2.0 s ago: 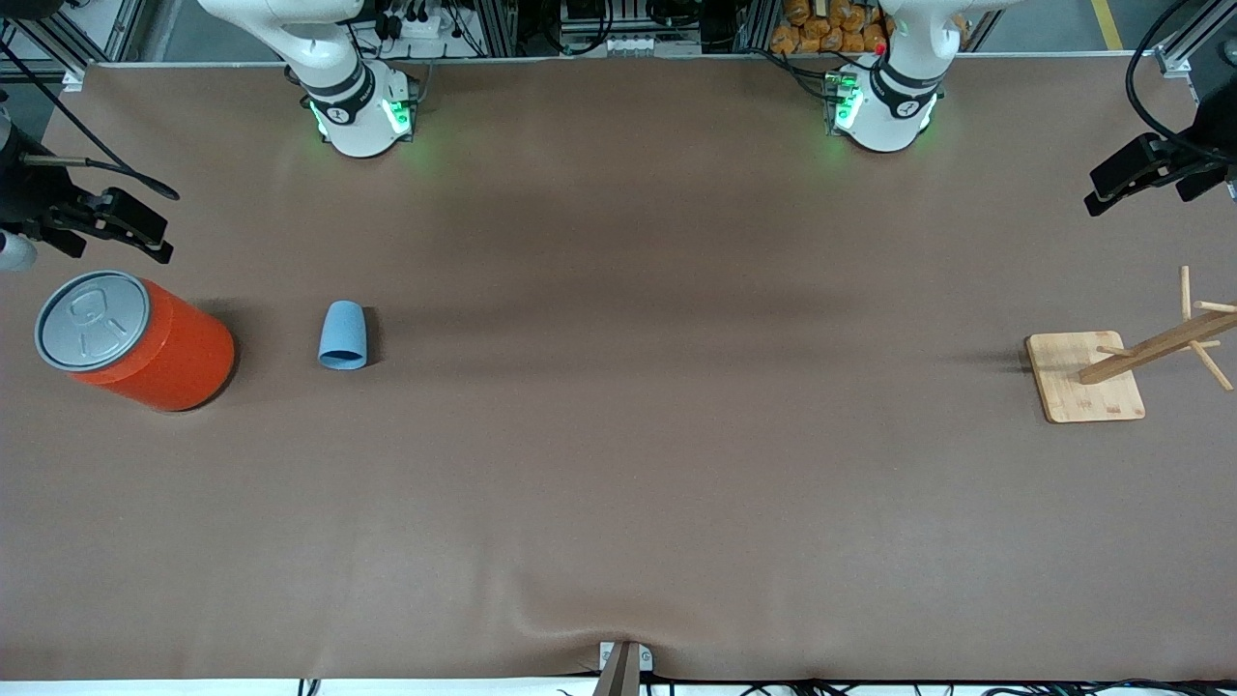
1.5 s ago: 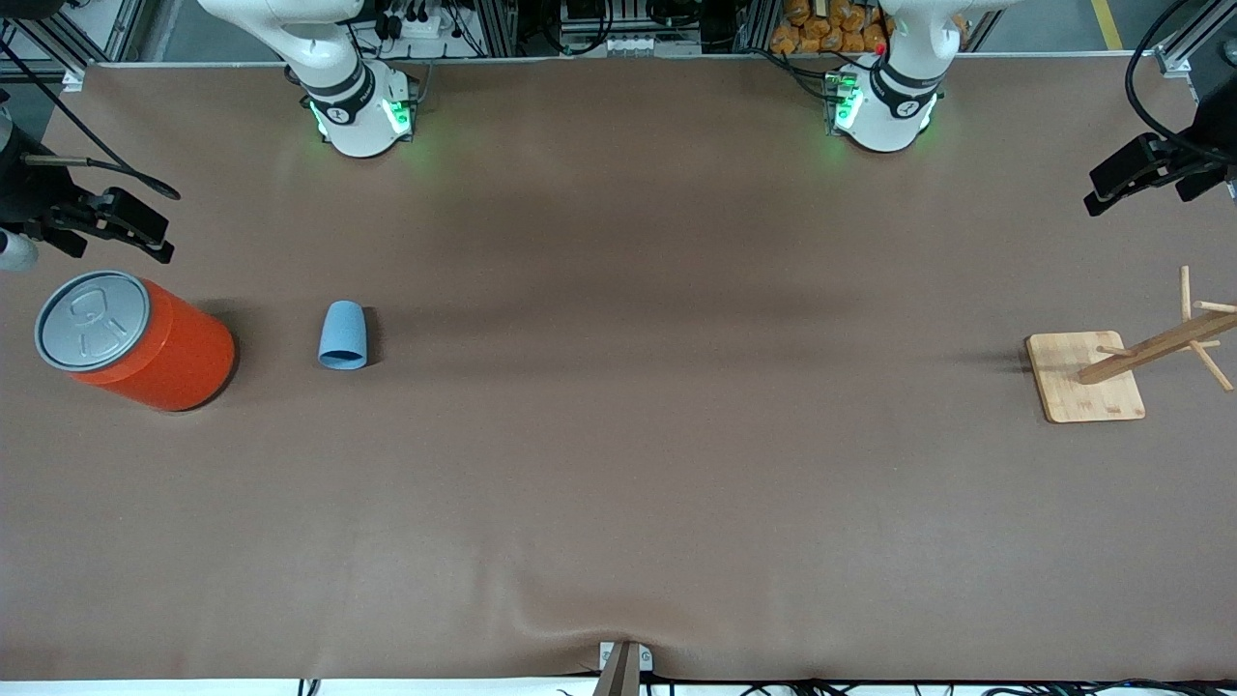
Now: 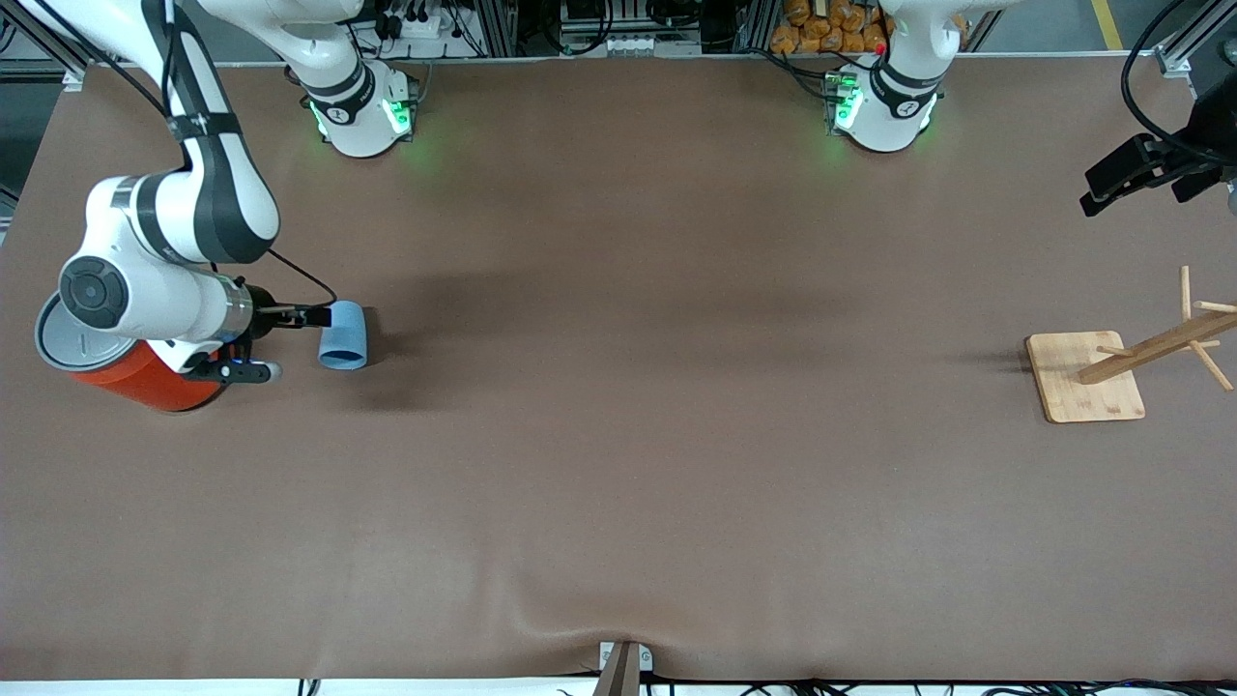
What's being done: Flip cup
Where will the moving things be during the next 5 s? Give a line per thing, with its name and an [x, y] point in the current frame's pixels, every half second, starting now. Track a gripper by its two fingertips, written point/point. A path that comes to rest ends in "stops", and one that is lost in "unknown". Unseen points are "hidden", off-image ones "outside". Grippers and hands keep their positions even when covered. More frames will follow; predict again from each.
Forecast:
light blue cup: [344, 336] [344, 336] [344, 336] [343, 336] [351, 345] [433, 354] [567, 339] [642, 323] [659, 315] [671, 310] [671, 314]
robot's left gripper: [1088, 209]/[1171, 196] [1088, 209]/[1171, 196] [1086, 210]/[1170, 197] [1085, 211]/[1168, 197] [1084, 211]/[1167, 198] [1083, 211]/[1166, 198] [1077, 213]/[1160, 201] [1046, 236]/[1121, 227] [1034, 243]/[1102, 236] [1032, 261]/[1081, 251] [998, 268]/[1040, 260]
robot's right gripper: [273, 319]/[326, 320] [291, 336]/[339, 338] [309, 337]/[356, 334] [319, 344]/[360, 337] [314, 351]/[353, 342] [386, 375]/[427, 356] [569, 363]/[602, 330] [665, 323]/[679, 287] [676, 324]/[681, 289] [676, 327]/[680, 293] [674, 335]/[679, 294]

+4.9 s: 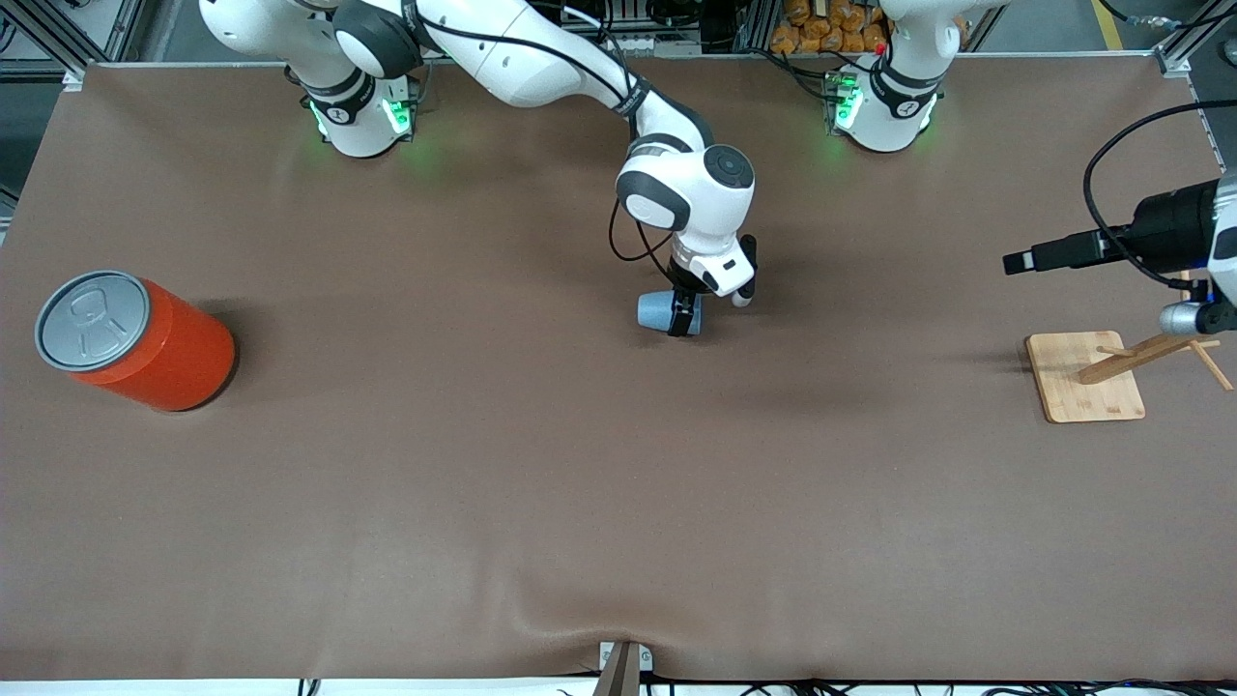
light blue cup: [671, 313] [671, 315] [671, 304] [671, 292] [670, 279] [669, 264] [668, 255] [667, 250] [665, 245] stops
robot's left gripper: [1008, 265]/[1053, 257] [973, 275]/[1010, 266] [936, 280]/[966, 269] [894, 286]/[918, 275] [867, 285]/[883, 276] [840, 285]/[853, 276] [820, 279]/[831, 271] [812, 276]/[821, 271] [799, 277]/[804, 274] [782, 263]/[785, 262] [757, 254]/[760, 253]
robot's right gripper: [673, 334]/[677, 293] [665, 311]/[667, 267] [622, 330]/[640, 281] [480, 403]/[522, 357] [310, 455]/[366, 419] [218, 410]/[288, 402] [131, 306]/[199, 324] [97, 241]/[168, 260] [84, 254]/[158, 268] [66, 245]/[147, 258] [66, 244]/[147, 257]

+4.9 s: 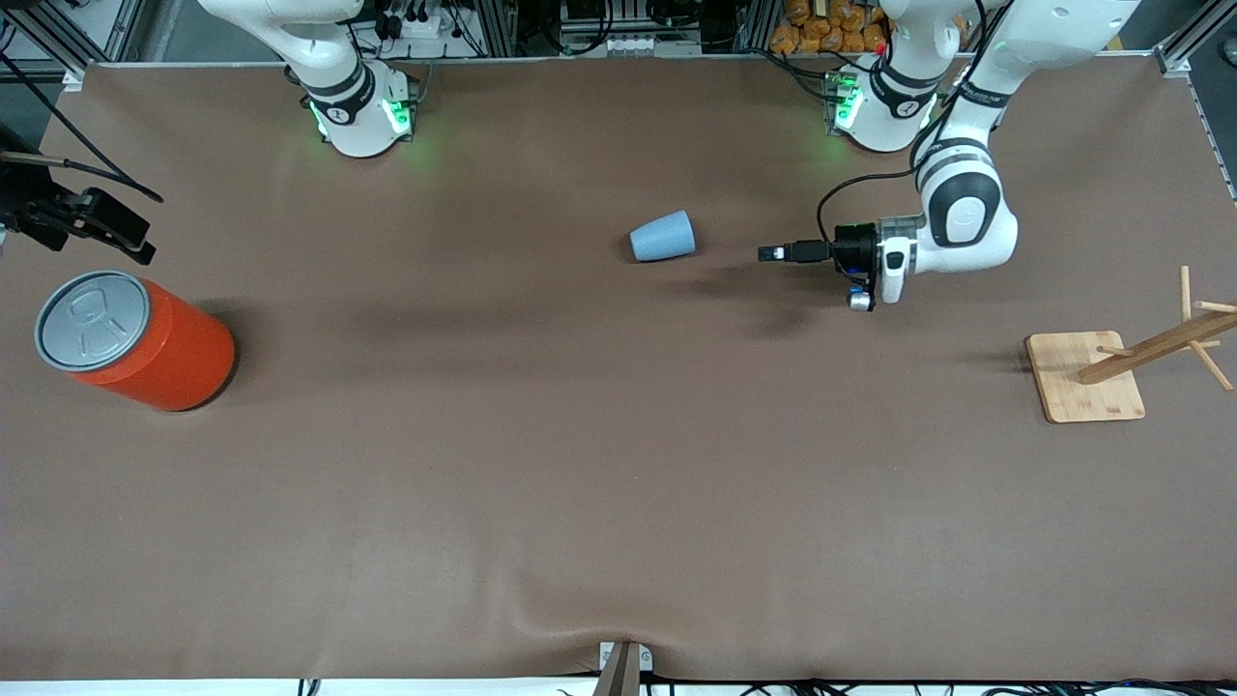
robot's left gripper: [759, 255]/[763, 253] [745, 251]/[746, 254] [733, 256]/[734, 257] [721, 249]/[724, 250] [708, 241]/[711, 241] [702, 238]/[707, 237] [702, 233]/[707, 232] [686, 230]/[692, 227] [677, 238]/[686, 234] [669, 237]/[675, 234] [669, 248]/[670, 248]

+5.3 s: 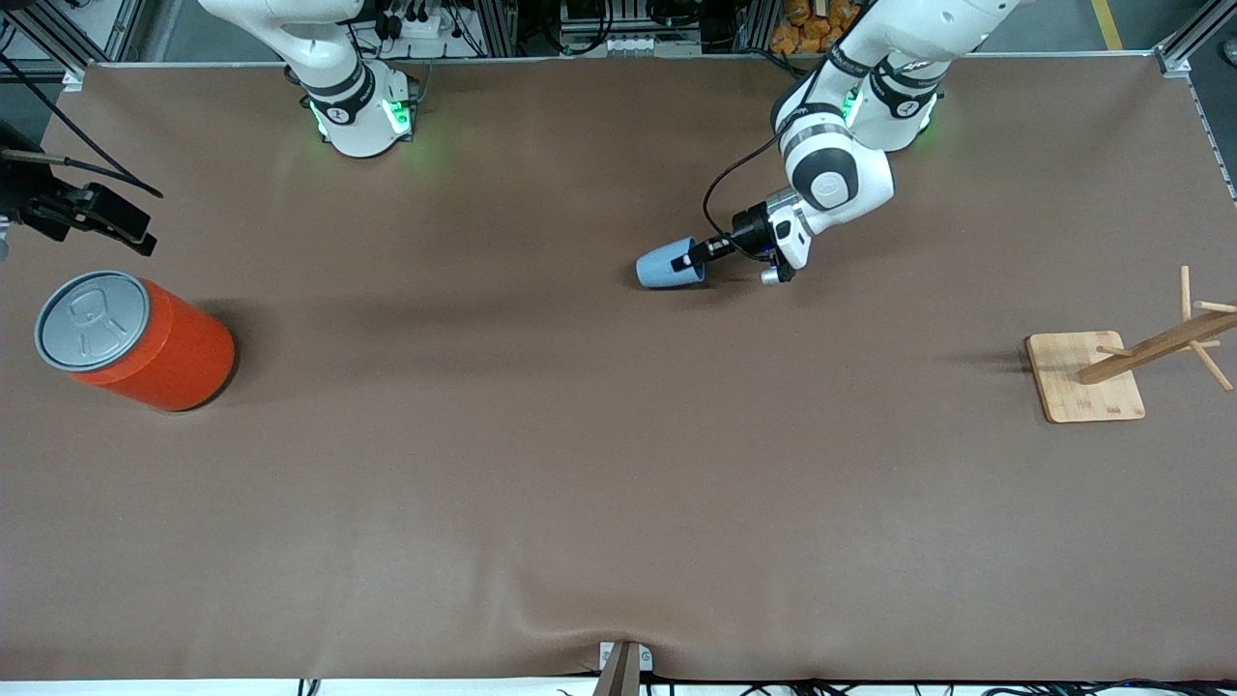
light blue cup: [671, 265] [674, 303] [708, 333] [747, 357] [786, 380] [832, 393] [888, 386] [919, 378] [918, 379] stops
robot's left gripper: [675, 267]/[676, 267] [678, 303]/[679, 302] [708, 329]/[709, 329] [745, 357]/[747, 357] [782, 375]/[784, 376] [819, 382]/[821, 383] [874, 373]/[877, 374] [903, 366]/[906, 367] [908, 370]/[912, 371] [894, 381]/[897, 382] [887, 383]/[899, 386]

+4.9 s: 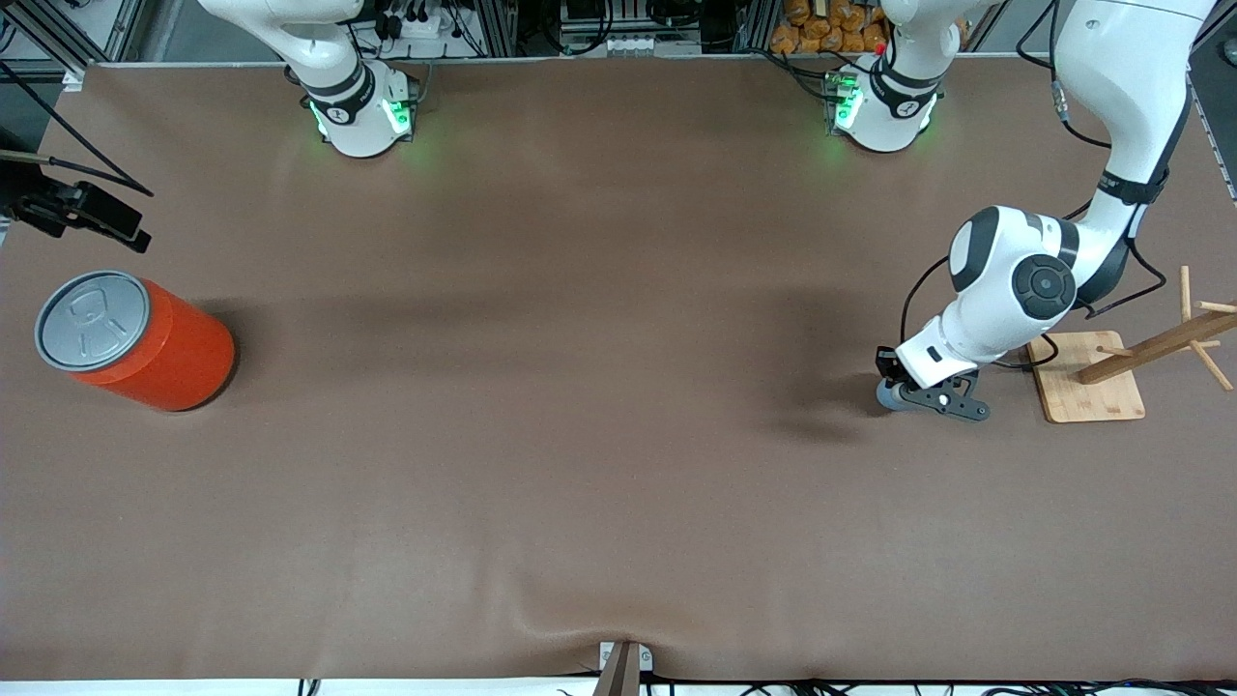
robot's left gripper: [889, 383]/[896, 385] [895, 378]/[942, 389] [951, 350]/[1019, 362] [1014, 310]/[1095, 319] [1047, 292]/[1136, 299] [1060, 274]/[1155, 280] [1073, 262]/[1171, 265] [1107, 248]/[1201, 245] [1076, 233]/[1166, 228] [1071, 225]/[1159, 220] [1064, 226]/[1145, 221]

